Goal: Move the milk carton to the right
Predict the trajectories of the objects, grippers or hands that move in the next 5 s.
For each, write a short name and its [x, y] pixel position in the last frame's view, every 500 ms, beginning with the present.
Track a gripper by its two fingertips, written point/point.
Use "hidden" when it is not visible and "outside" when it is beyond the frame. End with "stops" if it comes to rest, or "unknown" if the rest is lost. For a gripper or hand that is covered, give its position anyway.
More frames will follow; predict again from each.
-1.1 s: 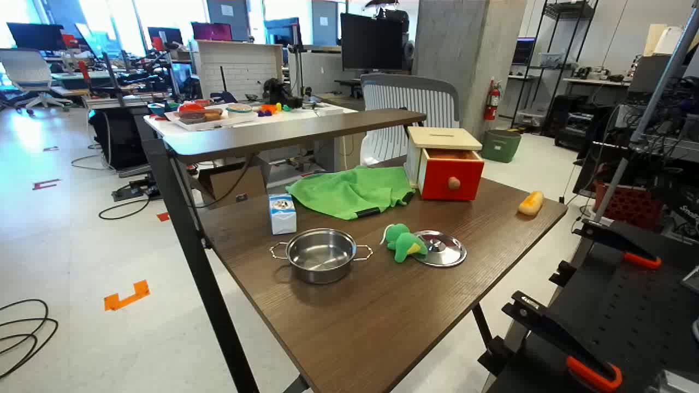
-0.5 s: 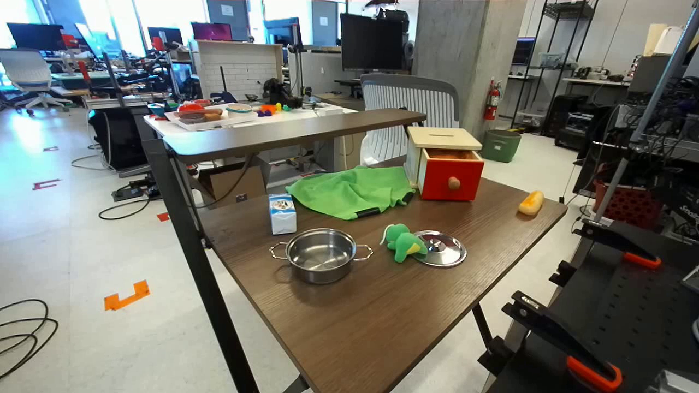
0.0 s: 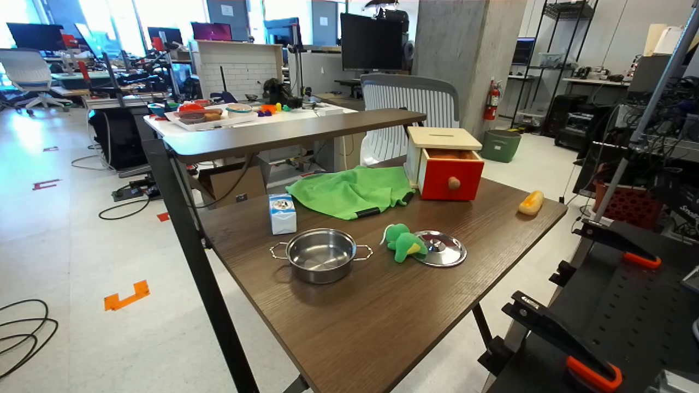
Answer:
blue and white milk carton: [282, 214] [282, 214] [282, 214] [282, 214] [282, 214] [282, 214] [282, 214] [282, 213] [284, 209] [287, 181] [312, 160]
gripper: outside [537, 44]/[488, 47] [424, 91]/[364, 92] [358, 136]/[292, 141] [320, 180]/[255, 191] [318, 187]/[263, 199] [319, 198]/[268, 211] [316, 206]/[269, 218] [302, 216]/[279, 223] [293, 189]/[269, 195] [323, 152]/[299, 161]

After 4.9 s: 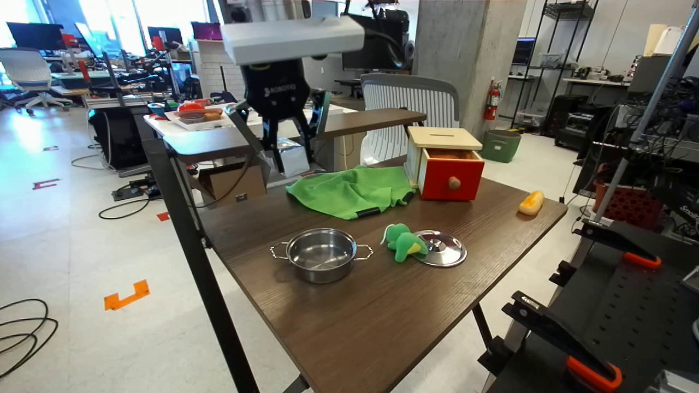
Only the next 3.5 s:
blue and white milk carton: [291, 157] [371, 166] [452, 175] [512, 192] [526, 209] [531, 218] [525, 218] [518, 217]
gripper: [309, 160]/[284, 168] [389, 141]/[367, 152] [494, 163]/[475, 175] [543, 191]/[524, 202] [564, 216]/[543, 226] [553, 217]/[532, 227] [540, 215]/[518, 224] [545, 209]/[501, 228]

